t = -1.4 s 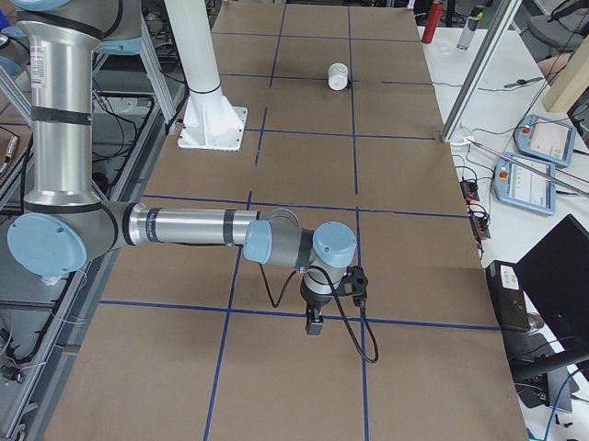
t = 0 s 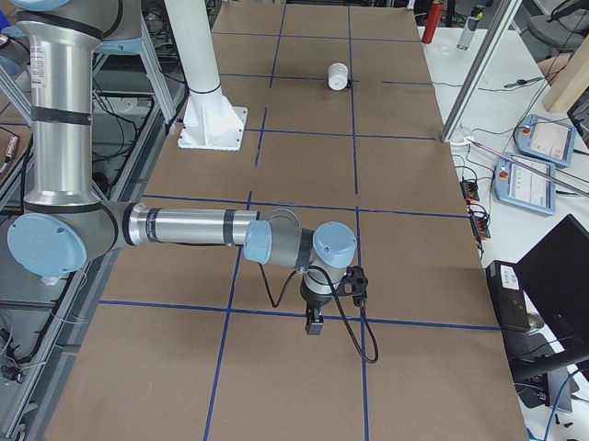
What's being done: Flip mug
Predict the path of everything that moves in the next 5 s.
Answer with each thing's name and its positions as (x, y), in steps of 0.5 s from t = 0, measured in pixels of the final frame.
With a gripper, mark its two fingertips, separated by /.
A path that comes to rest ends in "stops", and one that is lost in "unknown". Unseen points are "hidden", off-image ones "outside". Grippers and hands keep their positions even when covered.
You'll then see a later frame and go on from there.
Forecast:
robot's left gripper: outside/(335, 2) (339, 11)/(339, 15) (338, 31)/(340, 31) (338, 43)/(342, 39) (337, 58)/(340, 50) (339, 65)/(341, 56) (337, 70)/(340, 61) (337, 74)/(340, 66) (337, 76)/(338, 73) (337, 73)/(337, 72) (341, 68)/(342, 67)

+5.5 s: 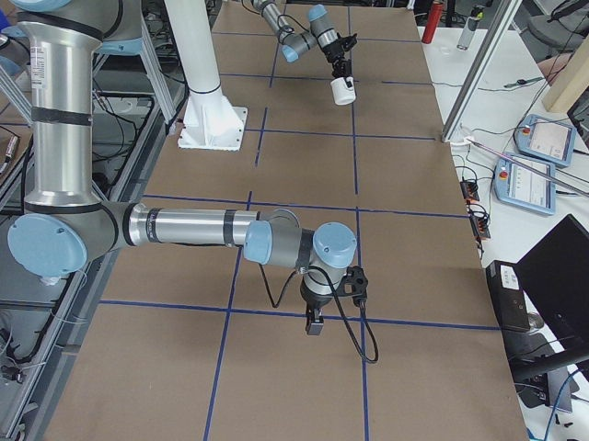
white mug with black handle: (343, 91) (335, 109) (333, 114) (331, 118) stops
robot's left gripper: (346, 91)/(347, 90) (340, 112)/(340, 112) (332, 124)/(333, 125) (330, 127)/(331, 128) (330, 129)/(330, 130) (330, 130)/(330, 131) (328, 128)/(330, 135) (328, 121)/(331, 135) (339, 95)/(341, 108) (354, 47)/(353, 59) (358, 10)/(353, 21)

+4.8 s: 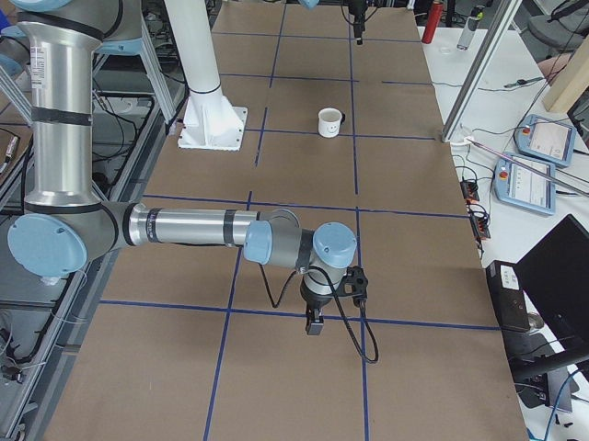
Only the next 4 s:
robot's left gripper: (360, 23)/(356, 35) outside/(347, 3) outside outside outside outside outside outside outside

